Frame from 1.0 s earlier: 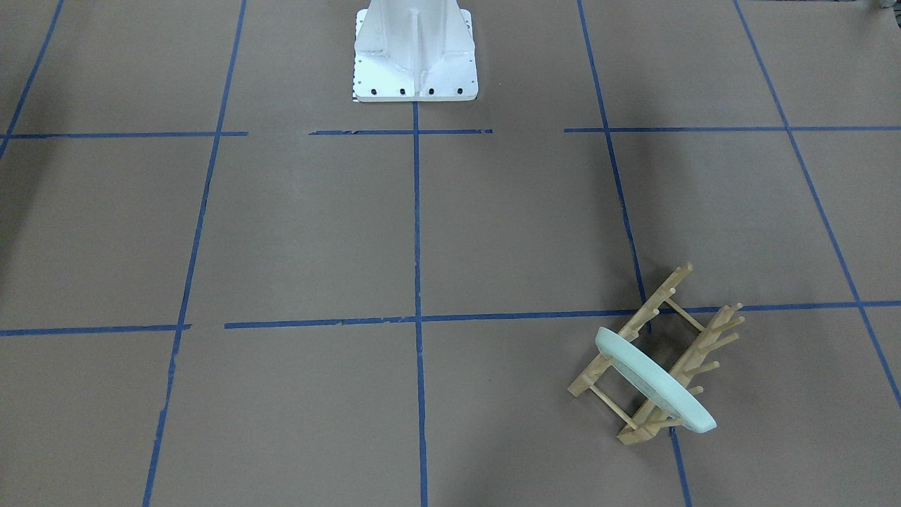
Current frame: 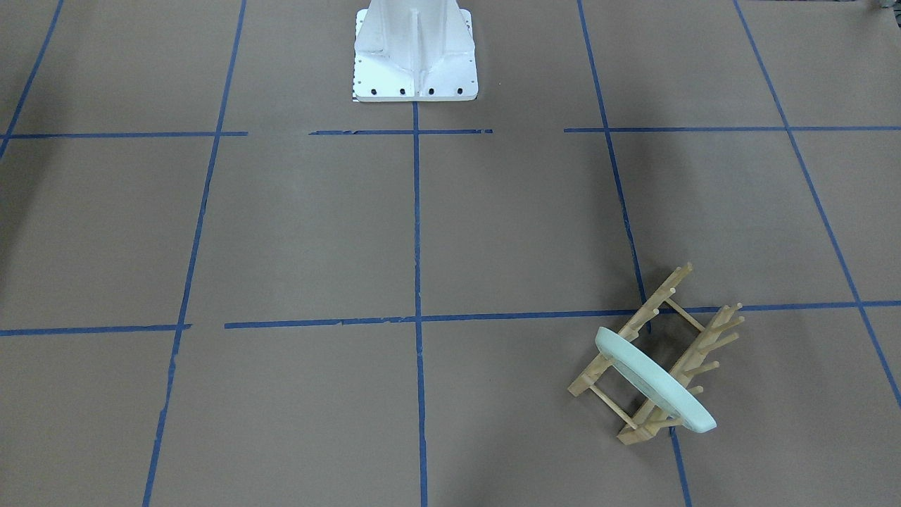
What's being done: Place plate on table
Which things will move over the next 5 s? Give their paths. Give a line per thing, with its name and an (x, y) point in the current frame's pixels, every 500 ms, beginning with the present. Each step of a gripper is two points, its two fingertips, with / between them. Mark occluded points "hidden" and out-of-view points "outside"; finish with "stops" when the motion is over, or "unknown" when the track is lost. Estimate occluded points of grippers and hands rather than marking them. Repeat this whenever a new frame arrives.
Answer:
pale green plate: (655, 379) (655, 379) (655, 379) (655, 379) (655, 379) (656, 379) (648, 367) (611, 321) (573, 274) (547, 235) (531, 205)
robot's left gripper: outside outside (851, 268)/(830, 278) (731, 334)/(723, 353) (680, 365)/(671, 385) (670, 382)/(664, 395) (664, 391)/(663, 391) (704, 374)/(704, 375) (578, 297)/(577, 298) (512, 244)/(510, 245) (495, 224)/(493, 225)

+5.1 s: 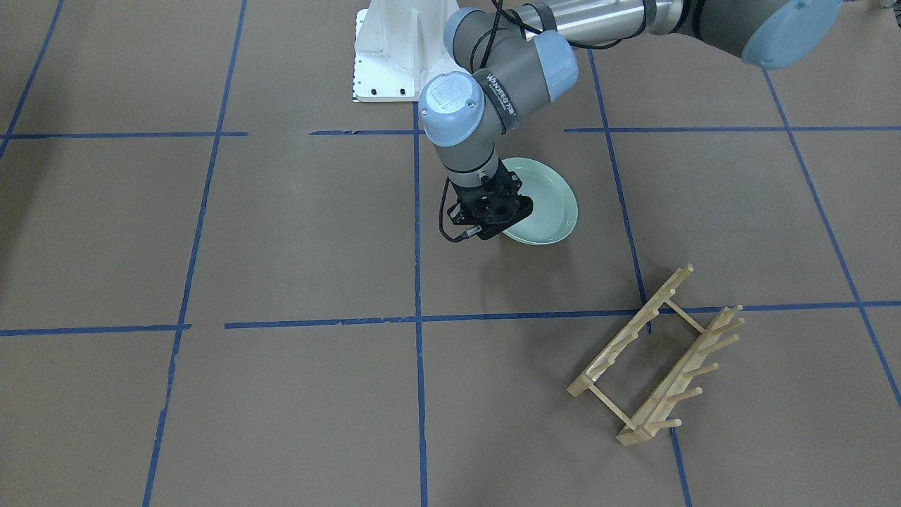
robot's left gripper: (493, 223)/(492, 224) (502, 217)/(476, 230) (657, 242)/(597, 258) (885, 227)/(825, 226) outside outside outside outside outside stops

